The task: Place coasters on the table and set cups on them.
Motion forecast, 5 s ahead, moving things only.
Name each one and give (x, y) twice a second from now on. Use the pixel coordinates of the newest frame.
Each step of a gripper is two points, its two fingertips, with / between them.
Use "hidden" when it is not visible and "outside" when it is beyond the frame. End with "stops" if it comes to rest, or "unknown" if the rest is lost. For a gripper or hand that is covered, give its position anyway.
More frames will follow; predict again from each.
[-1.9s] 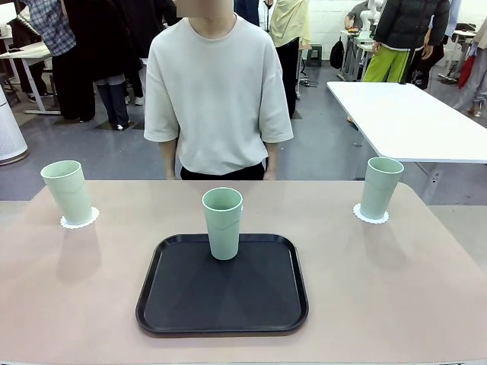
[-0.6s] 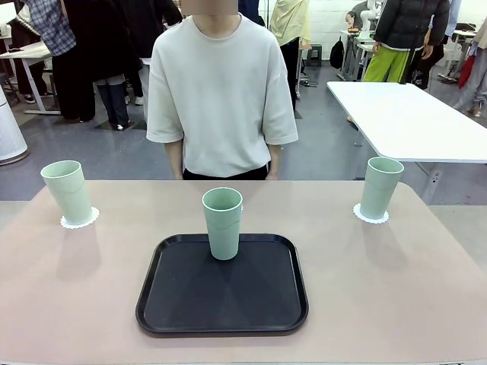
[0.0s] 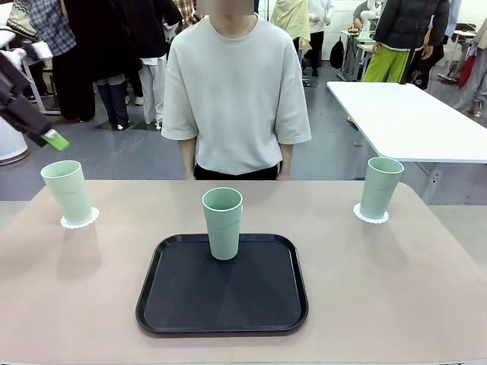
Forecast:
robot's left gripper: (67, 150)/(53, 146) (117, 203)/(106, 185) (135, 231)/(125, 208) (133, 228)/(124, 206) (152, 212)/(157, 186) (151, 217)/(164, 190) (170, 230)/(178, 206) (167, 230)/(175, 206) (176, 242)/(186, 215) (192, 230)/(195, 205) (203, 233)/(206, 209)

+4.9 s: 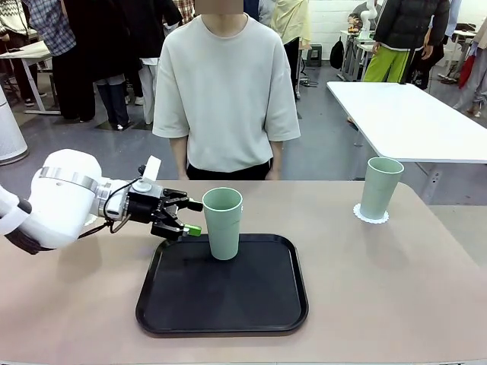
light green plastic cup: (223, 222) (223, 222) (223, 222) (223, 222) (223, 220) (222, 209) (221, 199) (220, 185) (220, 165) (220, 161) (221, 141)
robot's left gripper: (201, 231)/(204, 208) (207, 240)/(211, 216) (210, 242)/(217, 219) (216, 244)/(223, 221) (226, 248)/(233, 226) (229, 249)/(236, 228) (230, 246)/(237, 225) (225, 210)/(234, 188) (224, 199)/(234, 176) (223, 192)/(232, 170) (227, 167)/(233, 150)

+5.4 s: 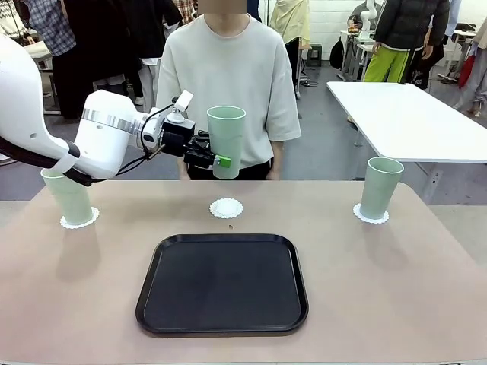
light green plastic cup: (226, 141) (226, 147) (226, 154) (226, 161) (228, 168) (228, 175) (228, 179) (228, 182) stops
robot's left gripper: (232, 163)/(236, 150) (232, 163)/(236, 150) (228, 171)/(231, 158) (233, 181)/(236, 169) (234, 189)/(237, 175) (233, 195)/(237, 181) (233, 199)/(236, 185) (233, 202)/(236, 188) (231, 203)/(235, 188) (230, 204)/(235, 188) (228, 205)/(233, 189)

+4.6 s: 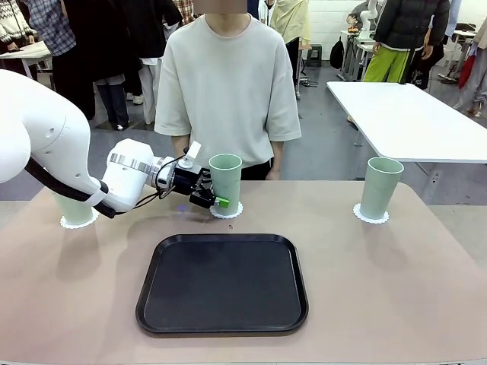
robot's left gripper: (230, 205)/(234, 189) (227, 205)/(232, 190) (221, 205)/(227, 189) (209, 202)/(214, 186) (166, 194)/(171, 173) (117, 195)/(126, 167) (110, 195)/(119, 167) (125, 185)/(120, 162) stops

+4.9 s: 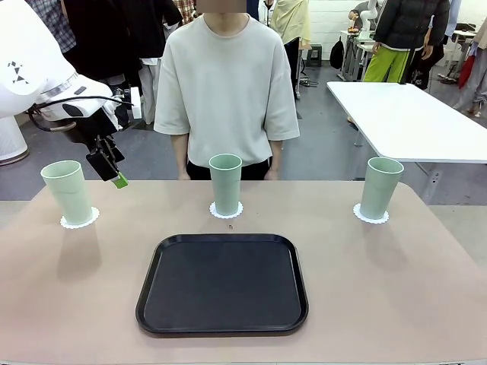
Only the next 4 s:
robot's left gripper: (124, 186)/(122, 162) (124, 186)/(122, 162) (125, 185)/(122, 162) (77, 165)/(76, 171) (19, 151)/(21, 181) outside/(6, 186) outside stops

